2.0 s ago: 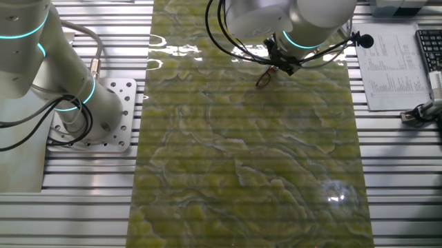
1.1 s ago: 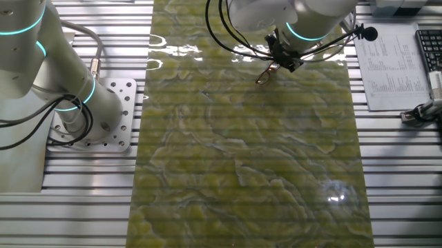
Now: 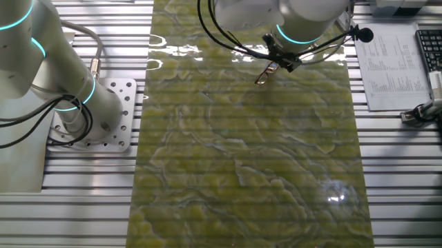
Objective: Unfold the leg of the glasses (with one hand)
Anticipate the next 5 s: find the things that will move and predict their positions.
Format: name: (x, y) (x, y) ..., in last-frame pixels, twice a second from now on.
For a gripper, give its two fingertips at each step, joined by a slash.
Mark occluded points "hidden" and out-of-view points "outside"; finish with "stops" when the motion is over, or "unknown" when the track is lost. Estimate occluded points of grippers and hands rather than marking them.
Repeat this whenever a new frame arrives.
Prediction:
gripper: (277, 61)/(277, 61) (276, 60)/(276, 60) (276, 60)/(276, 60) (276, 58)/(276, 59) (275, 57)/(276, 57) (276, 55)/(276, 55) (274, 51)/(279, 56) (275, 54)/(280, 58) (275, 56)/(280, 61) stops

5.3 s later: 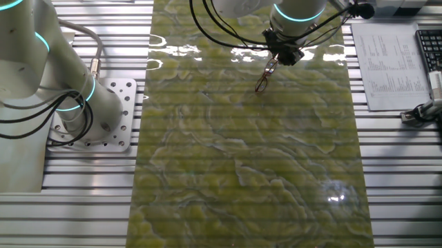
red-framed glasses: (267, 74) (267, 74) (267, 73) (267, 72) (265, 73) (262, 75) (260, 78) (259, 79) (258, 81) (261, 83) (267, 87)
gripper: (276, 58)/(280, 62) (278, 59)/(279, 60) (277, 57)/(278, 58) (277, 55)/(278, 56) (275, 54)/(276, 55) (272, 56)/(273, 56) (271, 56)/(272, 57) (270, 57)/(271, 58) (270, 58)/(270, 59) (268, 57)/(270, 59) (267, 55)/(272, 60)

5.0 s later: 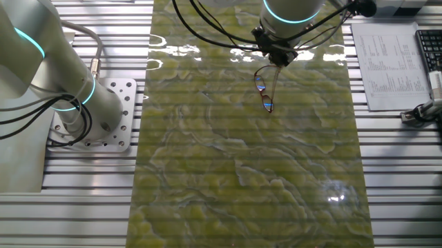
gripper: (267, 56)/(272, 60) (272, 48)/(277, 53) (284, 45)/(290, 50) (298, 53)/(298, 53) (303, 50)/(303, 50) (300, 57)/(300, 57) (302, 61)/(302, 61) (295, 64)/(297, 66) (294, 62)/(298, 67) (296, 64)/(296, 64) (295, 63)/(295, 63)

